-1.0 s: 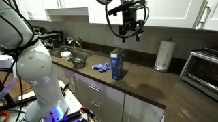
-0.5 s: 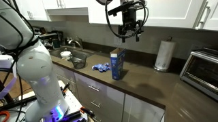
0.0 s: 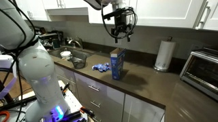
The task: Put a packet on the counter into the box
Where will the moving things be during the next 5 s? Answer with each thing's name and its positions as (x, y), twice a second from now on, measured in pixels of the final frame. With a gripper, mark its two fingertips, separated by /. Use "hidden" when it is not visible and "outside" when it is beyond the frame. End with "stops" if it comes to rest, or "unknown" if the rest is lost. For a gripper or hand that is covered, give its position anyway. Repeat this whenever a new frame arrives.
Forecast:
gripper: (129, 42)/(117, 43) (120, 40)/(110, 42) (117, 42)/(107, 43) (116, 43)/(106, 44) (105, 49)/(95, 49) (100, 53)/(91, 53) (103, 59)/(95, 58) (105, 63)/(97, 62) (105, 66)/(97, 65) (104, 67)/(97, 66) (101, 67)/(99, 67)

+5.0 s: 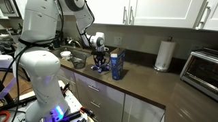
small blue snack packet: (99, 67) (99, 66) (97, 63) (96, 58) (93, 50) (96, 44) (102, 41) (110, 41) (114, 43) (115, 45) (118, 45)
gripper: (101, 67)/(99, 67) (100, 66)/(99, 66) (99, 63)/(98, 63) (98, 57)/(97, 57) (95, 51)/(94, 51) (97, 43)/(96, 44) (104, 40)/(103, 40) (114, 39)/(113, 39) (116, 45)/(115, 45) (117, 46)/(116, 46) (119, 46)/(118, 45)

